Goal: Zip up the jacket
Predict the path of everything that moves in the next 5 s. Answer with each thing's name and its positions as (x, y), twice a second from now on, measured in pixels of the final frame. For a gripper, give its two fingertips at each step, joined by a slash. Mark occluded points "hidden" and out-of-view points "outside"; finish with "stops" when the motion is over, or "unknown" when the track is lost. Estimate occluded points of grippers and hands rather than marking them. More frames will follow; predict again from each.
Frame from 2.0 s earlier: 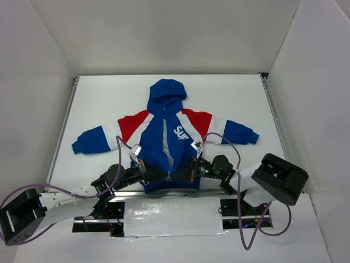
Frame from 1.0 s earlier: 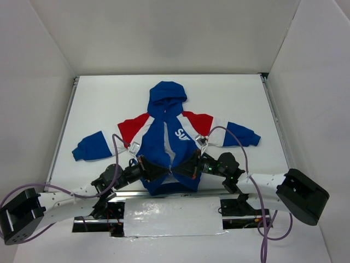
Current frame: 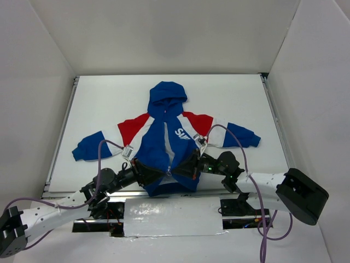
robot's right gripper: (171, 170)/(171, 170) (171, 172)/(171, 172) (171, 172)/(171, 172) (171, 173)/(171, 173) (171, 174)/(171, 174) (171, 174)/(171, 174) (170, 174)/(170, 174) (169, 169)/(169, 169) (169, 163)/(169, 163) (167, 160)/(169, 158) (171, 163)/(174, 161)

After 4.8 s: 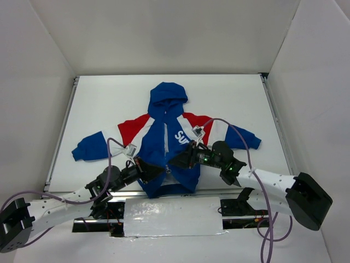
robot's right gripper: (168, 161)/(171, 159) (173, 169)/(177, 166) (171, 177)/(173, 174) (168, 178)/(171, 175) (165, 173)/(167, 171) (166, 171)/(166, 171) (164, 170)/(164, 170) (164, 168)/(164, 168) (166, 170)/(166, 170) (164, 168)/(164, 168) (164, 167)/(164, 167)

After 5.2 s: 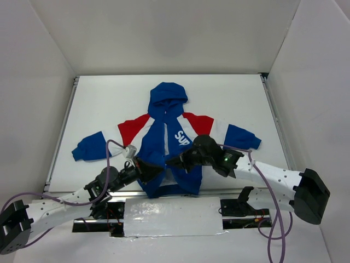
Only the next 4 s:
blue, red and white hooded jacket: (166, 142) (166, 142) (166, 142) (166, 141) (164, 137) (163, 133) stops
robot's left gripper: (163, 168)/(163, 168) (162, 166)/(162, 166) (163, 172)/(163, 172) (162, 173)/(162, 173) (161, 171)/(161, 171) (157, 178)/(165, 182) (122, 141)/(139, 134) (62, 135)/(82, 122) (58, 151)/(79, 138)
robot's right gripper: (167, 161)/(167, 161) (165, 156)/(165, 156) (162, 159)/(162, 159) (169, 121)/(169, 121) (165, 94)/(165, 94) (169, 67)/(175, 77) (198, 58)/(214, 63) (253, 128)/(270, 130) (249, 139)/(267, 143)

